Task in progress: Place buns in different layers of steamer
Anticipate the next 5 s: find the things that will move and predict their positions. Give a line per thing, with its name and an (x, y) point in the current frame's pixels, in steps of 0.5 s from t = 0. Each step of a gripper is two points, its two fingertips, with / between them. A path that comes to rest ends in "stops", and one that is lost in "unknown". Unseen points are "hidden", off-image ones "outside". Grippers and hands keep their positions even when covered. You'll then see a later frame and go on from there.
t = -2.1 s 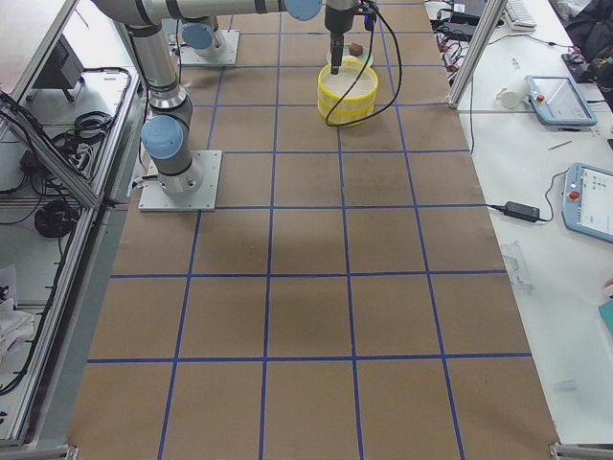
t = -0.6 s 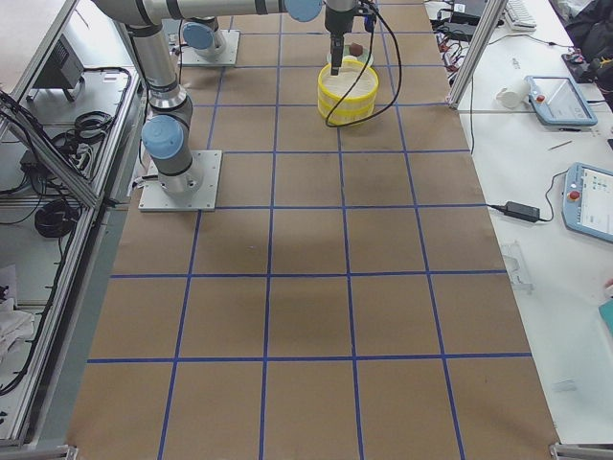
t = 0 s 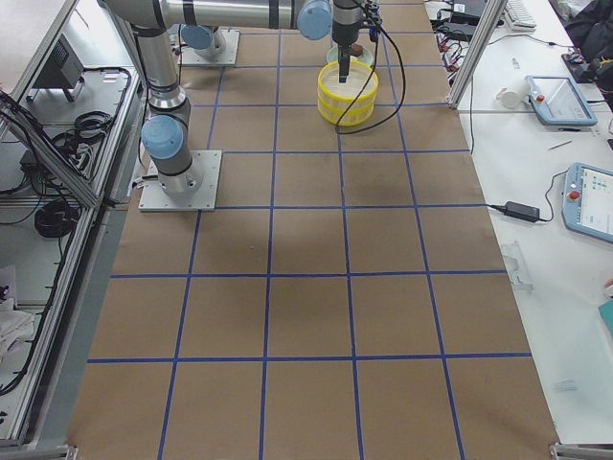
yellow steamer top layer: (348, 86) (348, 86) (348, 86) (347, 87) (346, 87) (344, 88) (343, 88) (346, 81) (347, 76) (342, 71) (337, 67)
robot's left gripper: (349, 43)/(348, 52) (351, 52)/(349, 60) (352, 57)/(351, 65) (352, 60)/(352, 61) (352, 44)/(352, 45) (351, 40)/(351, 41) (351, 40)/(351, 41) (351, 40)/(351, 41) (351, 41)/(351, 42) (351, 53)/(351, 54) (348, 67)/(348, 68)
robot's right gripper: (342, 63)/(342, 82) (349, 79)/(349, 96) (349, 92)/(349, 109) (348, 94)/(347, 112) (347, 95)/(346, 110) (345, 101)/(345, 108) (345, 105)/(345, 107) (350, 105)/(350, 107) (352, 96)/(352, 98) (342, 87)/(342, 89) (340, 86)/(340, 87)

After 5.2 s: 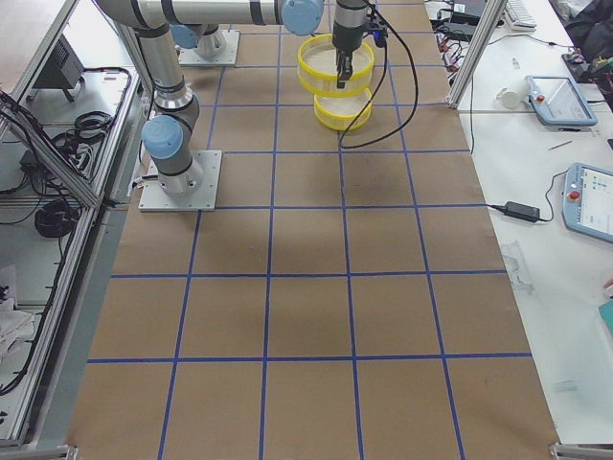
yellow steamer top layer: (335, 65) (335, 68) (335, 70) (335, 71) (337, 71) (347, 69) (356, 68) (353, 77) (349, 85) (347, 90) (346, 91)
robot's left gripper: (348, 73)/(348, 73) (349, 78)/(348, 81) (349, 70)/(349, 80) (349, 70)/(350, 79) (355, 58)/(354, 69) (361, 35)/(360, 47) (359, 29)/(356, 42) (356, 39)/(354, 52) (354, 43)/(352, 55) (354, 47)/(352, 54) (353, 45)/(352, 47)
robot's right gripper: (340, 86)/(340, 88) (341, 91)/(341, 93) (341, 92)/(341, 94) (341, 93)/(341, 95) (341, 92)/(341, 94) (349, 87)/(350, 89) (355, 87)/(355, 89) (350, 100)/(350, 102) (349, 105)/(349, 107) (347, 107)/(347, 109) (345, 109)/(345, 110)

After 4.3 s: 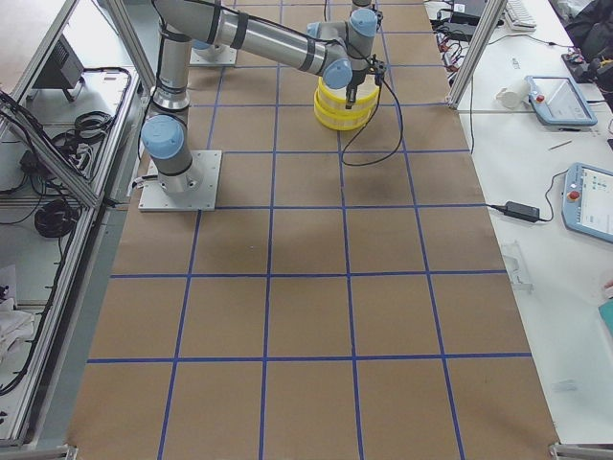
robot's left gripper: (354, 44)/(352, 56) (353, 48)/(353, 51) (351, 39)/(351, 41) (350, 36)/(350, 37) (351, 33)/(351, 35) (352, 33)/(351, 34) (352, 33)/(351, 34) (352, 33)/(352, 34) (355, 32)/(355, 33) (354, 45)/(354, 46) (347, 60)/(347, 61)
robot's right gripper: (348, 107)/(348, 109) (346, 108)/(346, 110) (345, 108)/(345, 110) (344, 108)/(344, 110) (344, 109)/(343, 110) (343, 109)/(343, 111) (343, 108)/(343, 112) (349, 97)/(348, 108) (347, 78)/(346, 93) (337, 73)/(337, 89) (336, 73)/(336, 89)

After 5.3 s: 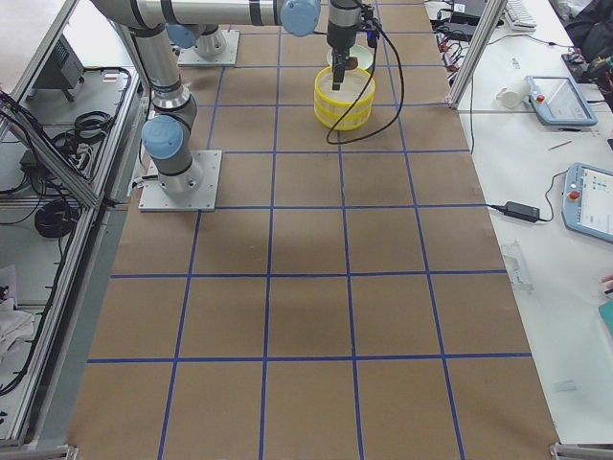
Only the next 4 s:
brown bun: (351, 63) (343, 70) (336, 76) stops
robot's left gripper: (347, 63)/(347, 65) (347, 59)/(347, 68) (348, 56)/(348, 67) (352, 44)/(352, 56) (354, 21)/(356, 34) outside/(345, 5) outside stops

